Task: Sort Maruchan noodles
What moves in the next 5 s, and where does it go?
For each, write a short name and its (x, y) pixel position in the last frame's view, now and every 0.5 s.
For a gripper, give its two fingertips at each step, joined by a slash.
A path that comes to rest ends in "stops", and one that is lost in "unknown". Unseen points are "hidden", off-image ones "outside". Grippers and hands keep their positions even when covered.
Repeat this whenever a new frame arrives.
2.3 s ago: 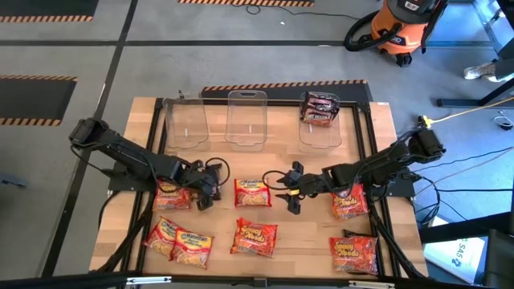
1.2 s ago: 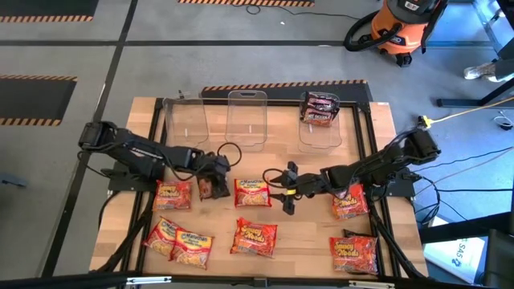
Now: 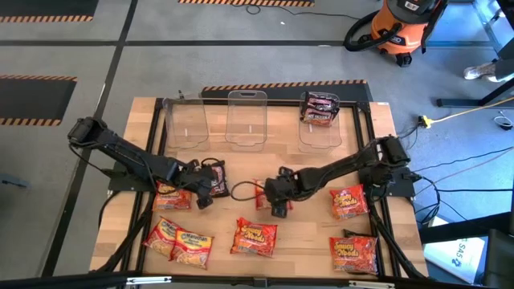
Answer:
black noodle packet: (213, 180) (215, 180) (219, 181) (238, 187) (244, 188) (246, 189) (250, 191) (250, 192) (250, 191) (250, 192) (258, 187)
yellow and red Maruchan packet: (273, 195) (302, 205) stops
robot's left gripper: (211, 185)/(213, 190) (210, 187)/(211, 192) (210, 183)/(212, 188) (232, 189)/(234, 194) (233, 189)/(234, 194) (230, 191)/(231, 196) (235, 192)/(237, 197) (239, 192)/(240, 198) (241, 189)/(243, 194) (242, 189)/(243, 195) (239, 193)/(240, 198)
robot's right gripper: (274, 202)/(276, 191) (283, 204)/(287, 191) (252, 190)/(257, 181) (260, 189)/(265, 179) (256, 190)/(261, 180) (247, 191)/(254, 180) (244, 192)/(252, 183) (239, 193)/(246, 183) (240, 194)/(246, 184) (240, 195)/(244, 189) (247, 190)/(248, 187)

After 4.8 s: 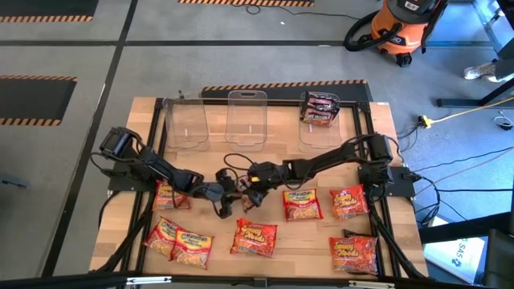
black noodle packet: (251, 192) (269, 179) (309, 136) (312, 131) (315, 127) stops
robot's right gripper: (242, 194)/(244, 190) (263, 181)/(264, 176) (302, 146)/(303, 141) (319, 127)/(319, 122) (317, 124)/(317, 120) (313, 128)/(313, 124) (313, 128)/(313, 122) (317, 126)/(316, 116) (316, 126)/(315, 117) (317, 123)/(316, 113) (307, 120)/(310, 109)

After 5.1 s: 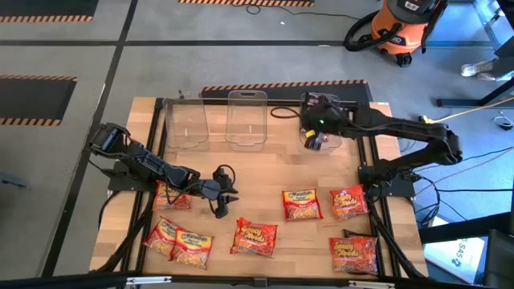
yellow and red Maruchan packet: (302, 205) (302, 205) (302, 205) (302, 205) (302, 205) (301, 203) (301, 200) (300, 198) stops
orange Saucy Noods packet: (353, 254) (353, 254) (353, 254) (353, 254) (350, 256) (332, 244) (312, 228) (301, 220) (304, 224) (308, 227) (308, 227)
robot's right gripper: (302, 127)/(306, 116) (297, 186)/(299, 175) (327, 232)/(331, 223) (354, 244)/(362, 237) (350, 250)/(356, 245) (348, 249)/(348, 249) (313, 229)/(313, 229) (300, 205)/(301, 203) (318, 234)/(321, 227) (341, 257)/(346, 251) (352, 254)/(356, 244)

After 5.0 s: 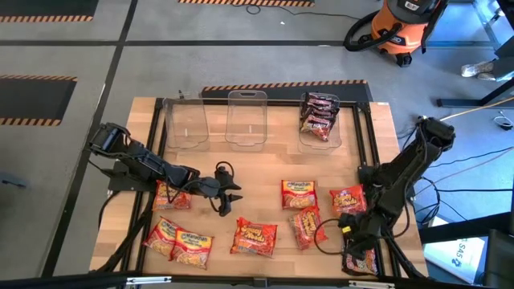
yellow and red Maruchan packet: (299, 194) (299, 194) (299, 194) (299, 194) (299, 194) (293, 185) (284, 172) stops
orange Saucy Noods packet: (308, 227) (308, 227) (308, 227) (307, 227) (307, 227) (304, 215) (301, 199) stops
black noodle packet: (359, 254) (350, 255) (341, 255) (332, 252) (330, 251) (330, 250) (329, 249) (330, 249) (331, 255) (332, 262) (330, 263)
robot's left gripper: (242, 189)/(243, 197) (242, 185)/(244, 193) (247, 192)/(248, 200) (266, 213)/(265, 223) (299, 244)/(297, 254) (309, 220)/(309, 229) (310, 201)/(313, 209) (314, 247)/(315, 256) (313, 243)/(315, 253) (312, 247)/(313, 256) (312, 253)/(313, 262)
robot's right gripper: (352, 254)/(356, 244) (358, 264)/(364, 254) (334, 258)/(340, 248) (332, 264)/(337, 254) (338, 261)/(343, 251) (336, 258)/(340, 247) (336, 261)/(340, 249) (342, 250)/(344, 237) (338, 251)/(341, 238) (347, 273)/(350, 260) outside/(337, 276)

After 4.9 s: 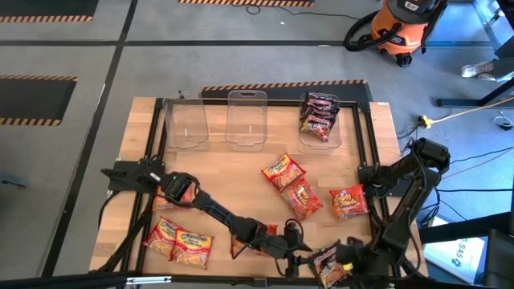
black noodle packet: (330, 264) (328, 259) (325, 254) (325, 252) (325, 253) (322, 257) (321, 259) (321, 260) (322, 260) (326, 258) (327, 256)
robot's left gripper: (312, 252)/(313, 261) (312, 252)/(313, 261) (312, 251)/(313, 260) (312, 250)/(313, 259) (312, 249)/(313, 259) (309, 249)/(310, 259) (307, 250)/(307, 260) (302, 248)/(303, 257) (307, 262)/(307, 272) (309, 253)/(311, 262) (310, 250)/(312, 258)
robot's right gripper: (343, 284)/(342, 269) (326, 284)/(322, 269) (313, 259)/(314, 245) (340, 249)/(344, 239) (335, 249)/(339, 242) (324, 254)/(328, 247) (319, 250)/(323, 243) (318, 248)/(322, 241) (318, 248)/(322, 240) (318, 248)/(322, 241) (321, 257)/(324, 249)

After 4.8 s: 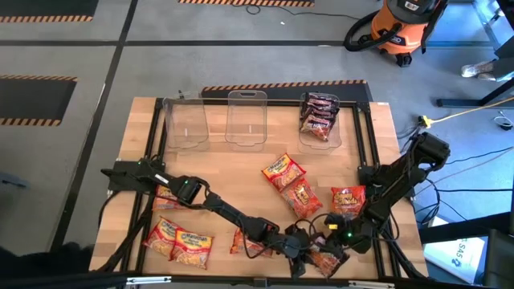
black noodle packet: (327, 256) (327, 256) (325, 256) (322, 253) (316, 237) (309, 192) (309, 140) (314, 126) (316, 133) (314, 133) (312, 134)
robot's left gripper: (309, 251)/(311, 259) (311, 248)/(313, 257) (313, 247)/(314, 256) (307, 247)/(308, 258) (294, 259)/(292, 269) (281, 228)/(279, 238) (264, 202)/(262, 211) (257, 199)/(255, 208) stops
robot's right gripper: (322, 253)/(325, 246) (317, 253)/(320, 246) (316, 251)/(318, 247) (315, 251)/(315, 249) (316, 236)/(316, 234) (310, 187)/(311, 184) (310, 132)/(311, 129) (317, 120)/(317, 117) (317, 135)/(317, 132) (311, 139)/(311, 132) (316, 138)/(316, 127)

